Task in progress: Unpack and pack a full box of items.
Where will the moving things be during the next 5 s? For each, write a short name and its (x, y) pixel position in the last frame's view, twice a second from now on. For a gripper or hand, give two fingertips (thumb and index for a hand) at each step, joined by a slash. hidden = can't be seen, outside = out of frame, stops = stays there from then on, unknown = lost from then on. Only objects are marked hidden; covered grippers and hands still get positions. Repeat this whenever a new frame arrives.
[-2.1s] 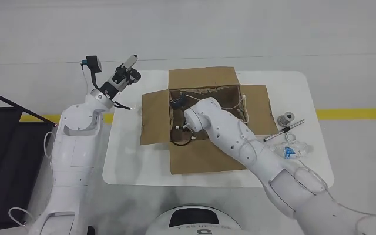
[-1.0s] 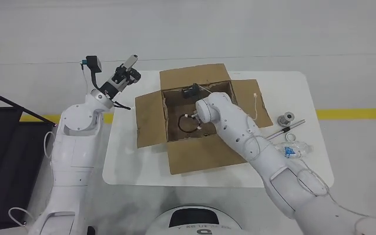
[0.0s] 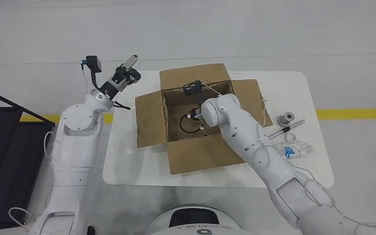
robot's right gripper: (184, 117)/(213, 106) (184, 122)/(209, 106) (179, 125)/(204, 108) (171, 128)/(199, 117) (154, 133)/(183, 125) (153, 128)/(182, 121) (153, 128)/(182, 121) (154, 126)/(183, 120) (155, 120)/(185, 115) (162, 110)/(191, 109) (169, 108)/(198, 108)

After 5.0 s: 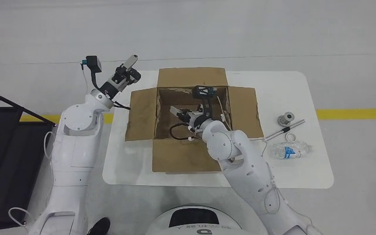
robot's right gripper: (169, 108)/(198, 108) (173, 105)/(202, 107) (174, 106)/(203, 110) (176, 104)/(204, 109) (179, 100)/(207, 108) (182, 99)/(210, 108) (186, 97)/(213, 108) stops

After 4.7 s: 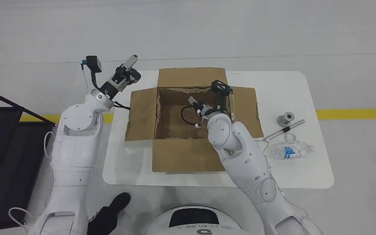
white handheld controller: hidden hidden (22, 164) (22, 166) (20, 168) (21, 170) (24, 169) (23, 167) (19, 166) (12, 167) (5, 168)
human hand: outside outside (25, 164)/(26, 152) (24, 166)/(24, 154) (21, 169)/(20, 157) (21, 171)/(21, 158) (24, 169)/(24, 157) (22, 167)/(22, 156) (15, 166)/(18, 155) (8, 164)/(17, 156) (1, 162)/(15, 157)
robot's right gripper: (188, 97)/(214, 108) (188, 97)/(214, 108) (188, 99)/(215, 111) (187, 111)/(217, 119) (189, 120)/(219, 125) (189, 134)/(215, 132) (199, 142)/(217, 137) (199, 132)/(203, 131) (194, 139)/(207, 136) (196, 142)/(209, 138) (202, 142)/(206, 141)

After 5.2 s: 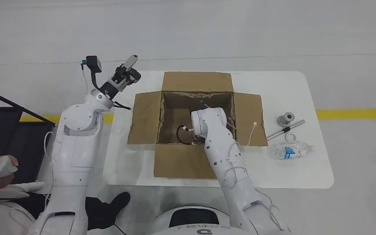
small metal fitting: hidden (196, 123) (196, 123) (196, 123) (196, 115) (197, 107) (215, 91) (245, 90) (272, 103) (303, 130) (303, 146)
robot's right gripper: (204, 136)/(204, 136) (202, 119)/(202, 119) (202, 117)/(202, 117) (202, 117)/(202, 117) (201, 105)/(201, 105) (201, 105)/(201, 105) (225, 84)/(225, 84) (248, 88)/(248, 88) (296, 97)/(296, 97) (320, 142)/(320, 142) (323, 168)/(323, 168)

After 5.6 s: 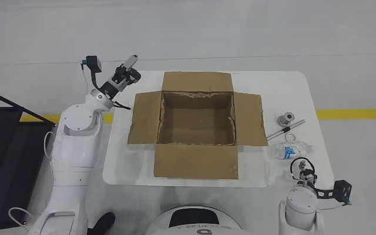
small metal fitting: (303, 165) (302, 163) (302, 160) (301, 159) (301, 159) (301, 158) (301, 158) (303, 159) (307, 164) (310, 159) (304, 142)
robot's right gripper: (311, 169)/(311, 169) (310, 159)/(309, 164) (326, 156)/(321, 174) (336, 148)/(323, 176) (336, 148)/(323, 176) (324, 148)/(322, 178) (311, 157)/(312, 163) (307, 159)/(307, 160) (317, 165)/(317, 165) (316, 168)/(316, 168) (302, 136)/(302, 136)

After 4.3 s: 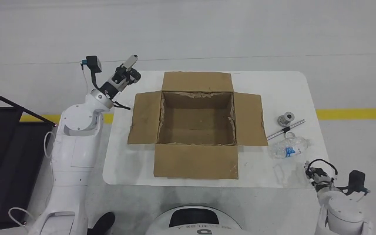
small metal fitting: (307, 166) (314, 147) (289, 134) (258, 120) (235, 113) (219, 111) (202, 110) hidden hidden hidden hidden
robot's right gripper: (313, 167)/(313, 167) (318, 148)/(318, 149) (288, 130)/(288, 131) (280, 119)/(280, 119) (217, 111)/(218, 111) (206, 107)/(206, 107) (210, 107)/(210, 108) (208, 106)/(208, 106) (212, 113)/(213, 113) (214, 111)/(220, 115) (224, 106)/(232, 113)

